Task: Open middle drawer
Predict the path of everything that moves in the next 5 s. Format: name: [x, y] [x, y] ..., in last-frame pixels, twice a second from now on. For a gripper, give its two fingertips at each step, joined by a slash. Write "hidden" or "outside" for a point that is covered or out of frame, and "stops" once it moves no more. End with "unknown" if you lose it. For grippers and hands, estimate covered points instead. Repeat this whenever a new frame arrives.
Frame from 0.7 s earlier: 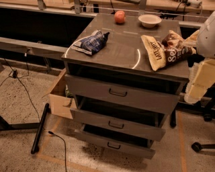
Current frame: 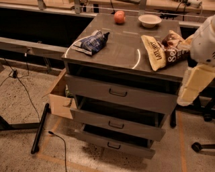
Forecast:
robot gripper: [178, 46]/[181, 103] [160, 69]/[161, 121] [141, 92]/[141, 140] [129, 107]/[127, 151] [130, 113]/[128, 155] [132, 117]/[130, 155] [134, 119]/[133, 153] [137, 118]/[135, 150] [137, 119]/[136, 147] [138, 121]/[136, 143] [137, 130]/[137, 142]

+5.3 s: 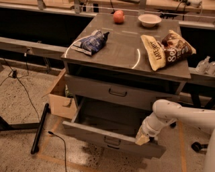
grey drawer with black handle: [115, 128] [114, 130] [114, 131] [114, 131] [114, 131] [114, 131] [113, 133] [112, 135] [111, 138] stops
robot gripper: [137, 138]/[137, 143] [137, 135]/[138, 137] [134, 134]/[135, 136] [130, 134]/[131, 136] [128, 133]/[129, 135] [128, 138]/[130, 141] [128, 143]/[130, 146] [128, 149]/[130, 152] [128, 156]/[129, 158] [132, 152]/[133, 155] [138, 145]/[138, 148]

